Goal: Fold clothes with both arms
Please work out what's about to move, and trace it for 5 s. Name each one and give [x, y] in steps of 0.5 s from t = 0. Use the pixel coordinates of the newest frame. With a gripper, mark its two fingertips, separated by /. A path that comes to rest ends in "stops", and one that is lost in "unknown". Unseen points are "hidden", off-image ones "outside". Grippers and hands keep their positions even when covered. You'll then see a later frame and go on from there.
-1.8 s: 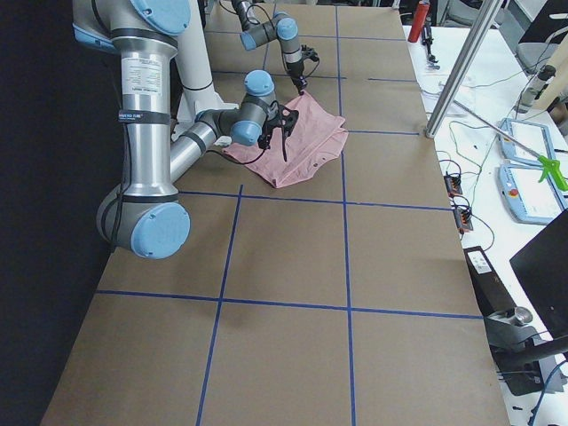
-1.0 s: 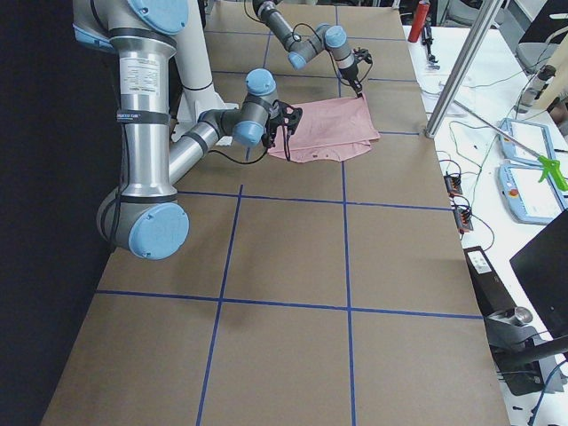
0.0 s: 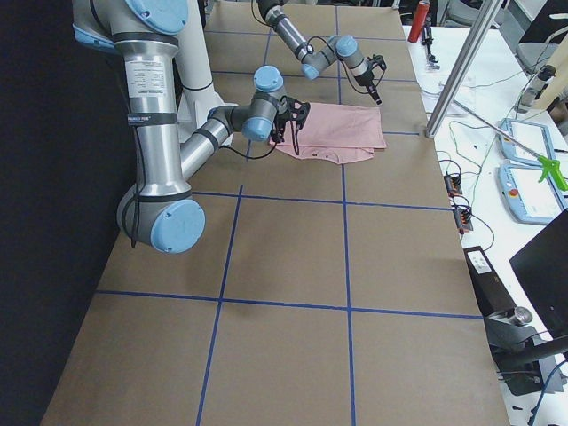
robot's left gripper: [375, 100]/[377, 105] [354, 87]/[359, 95] [308, 86]/[318, 93] [279, 95]/[290, 102] [272, 98]/[284, 105] [268, 100]/[278, 107] [271, 99]/[280, 105] [271, 100]/[279, 105] [274, 103]/[275, 103] [276, 99]/[277, 99] [279, 97]/[279, 97]

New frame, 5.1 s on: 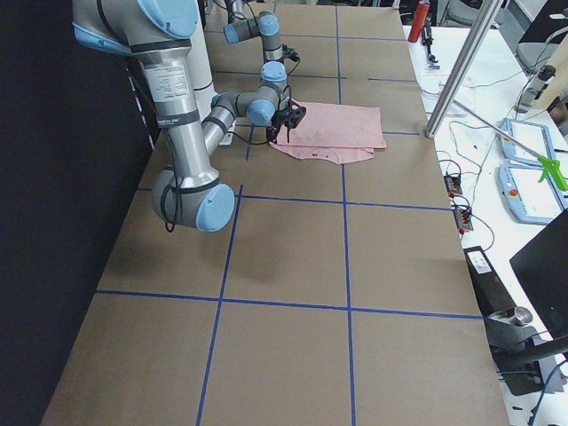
pink shirt: [330, 132] [330, 132] [330, 132] [330, 132] [330, 132] [330, 132] [329, 132] [327, 131] [323, 129] [312, 127] [306, 126]
robot's left gripper: [279, 96]/[279, 97] [281, 96]/[281, 96] [281, 96]/[281, 96] [281, 95]/[281, 95] [281, 95]/[281, 95] [281, 94]/[281, 95] [281, 94]/[281, 94] [280, 94]/[280, 95] [275, 91]/[276, 91] [254, 85]/[255, 85] [248, 80]/[248, 80]
robot's right gripper: [287, 128]/[275, 143] [280, 133]/[269, 147] [279, 138]/[268, 151] [280, 139]/[269, 152] [280, 139]/[269, 151] [278, 142]/[271, 150] [275, 146]/[275, 147] [276, 142]/[276, 143] [276, 133]/[276, 134] [262, 126]/[262, 126] [257, 121]/[257, 122]

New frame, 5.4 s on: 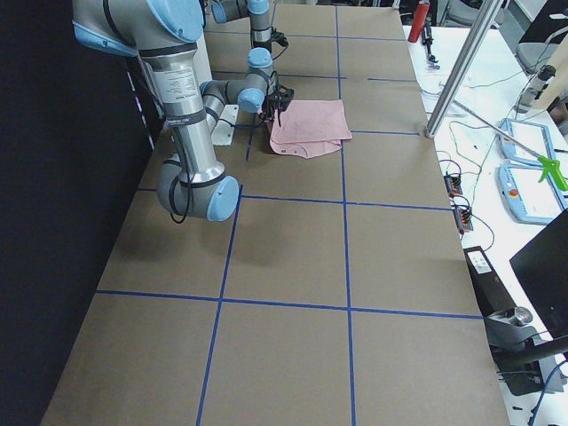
pink shirt: [308, 127] [312, 128] [316, 129] [319, 130] stops
robot's left gripper: [264, 83]/[264, 83] [284, 82]/[284, 82] [295, 85]/[295, 86] [331, 83]/[331, 83] [346, 77]/[355, 80] [349, 64]/[360, 67] [357, 29]/[362, 35] outside/[357, 1] outside outside outside
robot's right gripper: [271, 120]/[271, 121] [286, 120]/[286, 121] [303, 120]/[303, 121] [334, 124]/[334, 125] [362, 124]/[356, 135] [381, 127]/[372, 143] [392, 160]/[389, 180] [365, 231]/[368, 258] [334, 261]/[337, 293] [325, 257]/[327, 289] [322, 262]/[324, 294]

